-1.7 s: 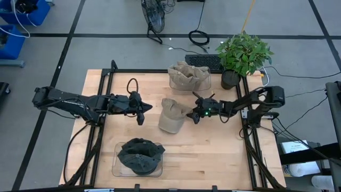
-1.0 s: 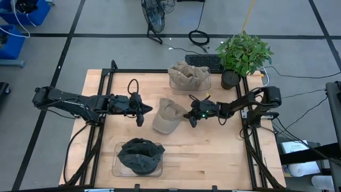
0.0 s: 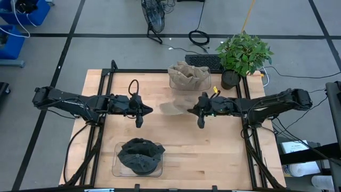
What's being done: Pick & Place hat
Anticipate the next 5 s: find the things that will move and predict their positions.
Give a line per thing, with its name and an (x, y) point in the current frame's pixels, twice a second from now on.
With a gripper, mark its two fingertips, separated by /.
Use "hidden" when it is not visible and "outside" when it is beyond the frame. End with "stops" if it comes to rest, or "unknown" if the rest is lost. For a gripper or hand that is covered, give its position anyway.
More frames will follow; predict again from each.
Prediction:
beige baseball cap: (179, 106) (177, 109) (175, 112) (174, 115) (177, 125) (177, 125) (177, 114) (177, 110) (177, 113) (174, 111) (168, 112)
robot's left gripper: (153, 109)/(154, 110) (155, 105)/(156, 106) (155, 103)/(156, 106) (155, 102)/(157, 108) (166, 101)/(166, 110) (178, 105)/(178, 114) (178, 110)/(176, 119) (176, 111)/(174, 118) (176, 108)/(175, 111) (174, 108)/(174, 109) (173, 107)/(173, 107)
robot's right gripper: (187, 109)/(187, 109) (186, 104)/(186, 104) (186, 113)/(186, 113) (180, 117)/(180, 117) (183, 122)/(183, 122) (182, 116)/(182, 116) (185, 106)/(185, 106) (186, 96)/(186, 96) (190, 101)/(190, 101) (191, 107)/(192, 104) (181, 103)/(182, 94)

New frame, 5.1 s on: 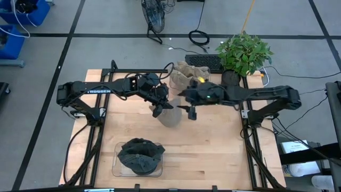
beige baseball cap: (167, 113) (165, 116) (166, 112) (170, 107) (176, 105) (182, 103) (182, 92) (182, 80) (182, 74) stops
robot's left gripper: (173, 107)/(173, 107) (173, 108)/(173, 109) (174, 107)/(174, 108) (174, 105)/(174, 109) (175, 95)/(176, 104) (173, 91)/(175, 96) (161, 90)/(161, 90) (157, 95)/(157, 95) (172, 89)/(172, 89) (177, 86)/(177, 86) (177, 86)/(177, 86)
robot's right gripper: (177, 105)/(178, 95) (175, 110)/(173, 101) (171, 114)/(170, 110) (178, 112)/(178, 112) (183, 108)/(183, 108) (187, 105)/(187, 105) (181, 98)/(181, 98) (186, 81)/(186, 81) (187, 76)/(187, 76) (185, 78)/(185, 78) (187, 85)/(187, 85)

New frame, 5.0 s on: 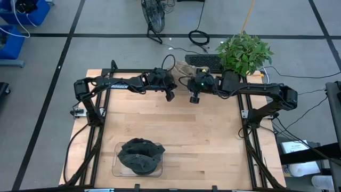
robot's left gripper: (177, 86)/(177, 86) (177, 84)/(177, 84) (178, 80)/(178, 80) (178, 75)/(178, 76) (173, 82)/(173, 82) (174, 83)/(174, 84) (171, 81)/(174, 87) (168, 79)/(171, 85) (167, 80)/(169, 85) (155, 87)/(155, 87) (140, 102)/(140, 102)
robot's right gripper: (187, 85)/(187, 85) (186, 83)/(186, 83) (184, 85)/(184, 85) (183, 88)/(183, 88) (183, 86)/(183, 86) (185, 86)/(186, 85) (187, 86)/(189, 81) (189, 83)/(191, 78) (190, 85)/(192, 80) (197, 89)/(197, 89) (204, 104)/(204, 104)

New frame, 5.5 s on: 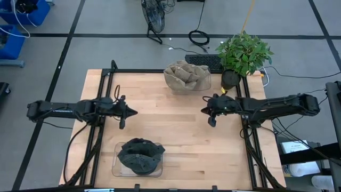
robot's left gripper: (138, 113)/(138, 113) (135, 116)/(135, 116) (135, 115)/(135, 116) (134, 117)/(134, 118) (133, 120)/(133, 120) stops
robot's right gripper: (200, 111)/(200, 111) (203, 109)/(203, 109) (203, 109)/(203, 109) (205, 107)/(205, 107) (210, 113)/(210, 113) (215, 112)/(215, 112) (214, 117)/(214, 117) stops

